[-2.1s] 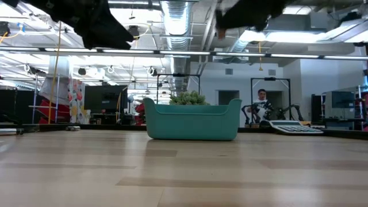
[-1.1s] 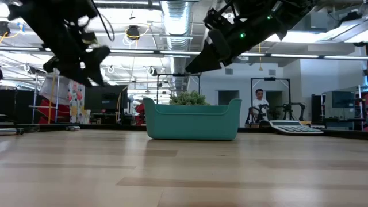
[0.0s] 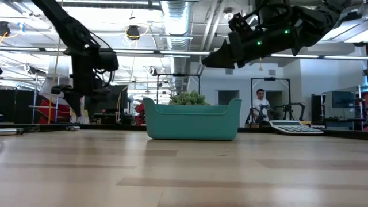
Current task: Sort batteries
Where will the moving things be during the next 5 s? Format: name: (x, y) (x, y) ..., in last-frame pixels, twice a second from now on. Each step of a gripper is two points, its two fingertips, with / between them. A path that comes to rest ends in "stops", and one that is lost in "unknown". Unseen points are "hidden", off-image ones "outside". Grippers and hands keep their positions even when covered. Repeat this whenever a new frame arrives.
robot's left gripper: (80, 115)/(90, 117) (80, 115)/(90, 118) (76, 112)/(85, 115) (71, 113)/(79, 117) (73, 116)/(81, 119) (83, 113)/(92, 115) (75, 114)/(82, 116) (71, 118)/(80, 121) (75, 117)/(85, 118) (107, 104)/(115, 104) (98, 116)/(105, 117)
robot's right gripper: (203, 63)/(207, 65) (203, 64)/(207, 66) (203, 66)/(207, 67) (205, 70)/(208, 70) (205, 71)/(208, 71) stops

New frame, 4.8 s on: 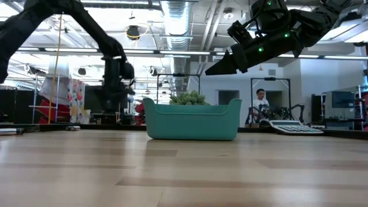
robot's left gripper: (105, 112)/(112, 112) (85, 110)/(91, 111) (101, 117)/(108, 119) (99, 110)/(107, 110) (79, 117)/(87, 118) (90, 114)/(93, 116) (77, 113)/(76, 115) (75, 119)/(70, 122) (72, 118)/(65, 120) (72, 119)/(66, 121) (75, 118)/(68, 121)

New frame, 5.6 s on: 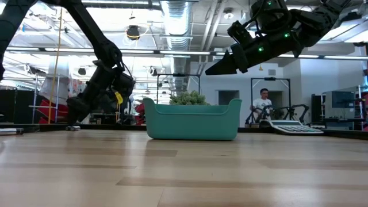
robot's left gripper: (77, 120)/(68, 123) (76, 120)/(67, 123) (74, 117)/(63, 120) (89, 112)/(80, 115) (74, 120)/(63, 121) (79, 122)/(69, 122) (78, 121)/(67, 120) (80, 116)/(71, 115) (76, 119)/(76, 118) (77, 121)/(85, 120) (97, 106)/(106, 108)
robot's right gripper: (206, 73)/(209, 73) (203, 66)/(206, 67) (202, 65)/(205, 66) (202, 65)/(205, 66) (202, 65)/(205, 66) stops

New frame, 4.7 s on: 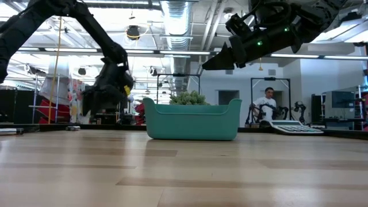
robot's left gripper: (79, 114)/(87, 113) (90, 105)/(101, 107) (88, 115)/(98, 117) (87, 118)/(97, 120) (112, 95)/(121, 96) (95, 90)/(106, 90) (90, 102)/(101, 102) (77, 111)/(90, 110) (70, 121)/(83, 119) (76, 117)/(89, 115) (69, 124)/(83, 124)

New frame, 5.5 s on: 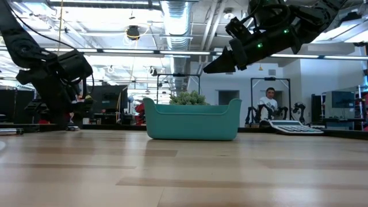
robot's left gripper: (68, 124)/(82, 125) (69, 126)/(82, 127) (70, 126)/(84, 127) (70, 128)/(84, 129) (68, 128)/(82, 129) (69, 128)/(80, 129) (69, 129)/(80, 130) (71, 129)/(78, 130) (72, 131)/(76, 131) (73, 131)/(77, 131) (78, 129)/(82, 130)

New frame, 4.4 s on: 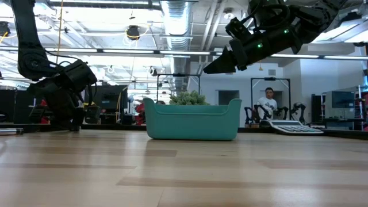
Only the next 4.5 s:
silver battery: (74, 128) (76, 128) (85, 128) (97, 123) (109, 110) (117, 88) (107, 56) (81, 27) hidden hidden
robot's left gripper: (73, 131)/(77, 132) (77, 129)/(81, 130) (85, 128)/(89, 129) (93, 128)/(96, 128) (107, 112)/(109, 112) (115, 92)/(117, 91) (108, 62)/(107, 60) (71, 24)/(64, 20) outside outside
robot's right gripper: (204, 71)/(208, 72) (204, 71)/(208, 72) (204, 71)/(208, 72) (204, 71)/(208, 72) (205, 74)/(209, 74) (205, 74)/(209, 74) (205, 74)/(209, 74) (205, 73)/(209, 76) (200, 58)/(205, 63) (200, 58)/(205, 65)

